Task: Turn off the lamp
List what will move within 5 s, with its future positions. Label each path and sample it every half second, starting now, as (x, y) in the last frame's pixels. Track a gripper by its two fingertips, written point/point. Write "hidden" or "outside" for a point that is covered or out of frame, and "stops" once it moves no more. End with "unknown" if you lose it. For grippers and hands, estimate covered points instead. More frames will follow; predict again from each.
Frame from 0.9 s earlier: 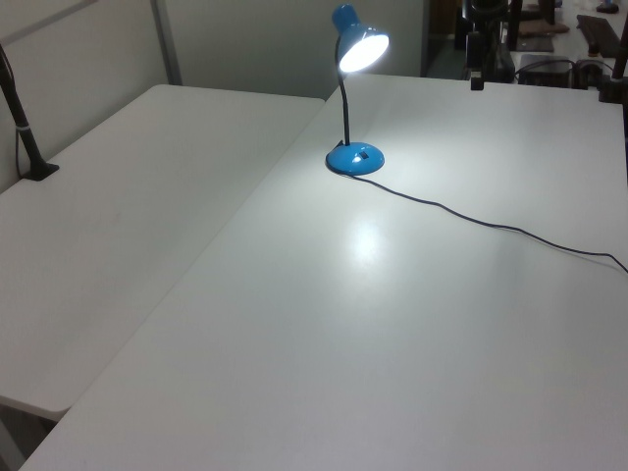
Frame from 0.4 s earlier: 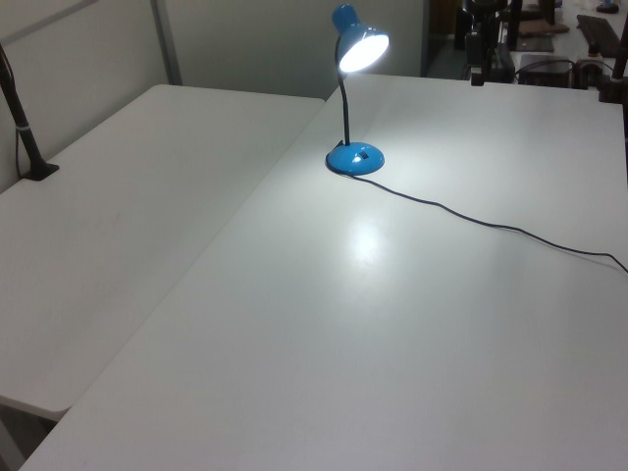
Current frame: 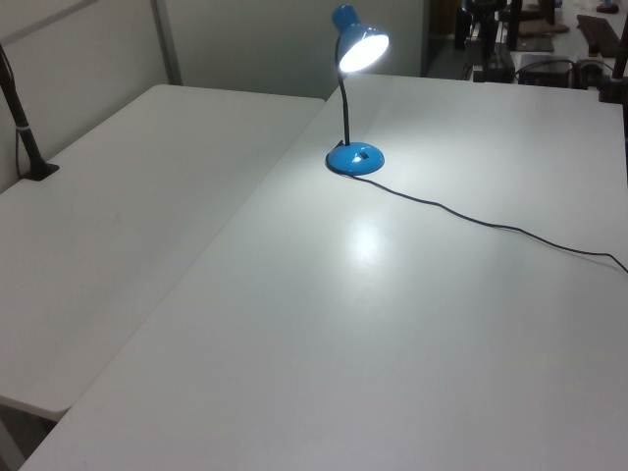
gripper: (480, 81)/(478, 83) (447, 91)/(447, 91) (398, 116)/(398, 116) (374, 147)/(374, 147) (373, 158)/(373, 158) (376, 154)/(376, 154) (373, 152)/(373, 152) (367, 151)/(367, 151) stops

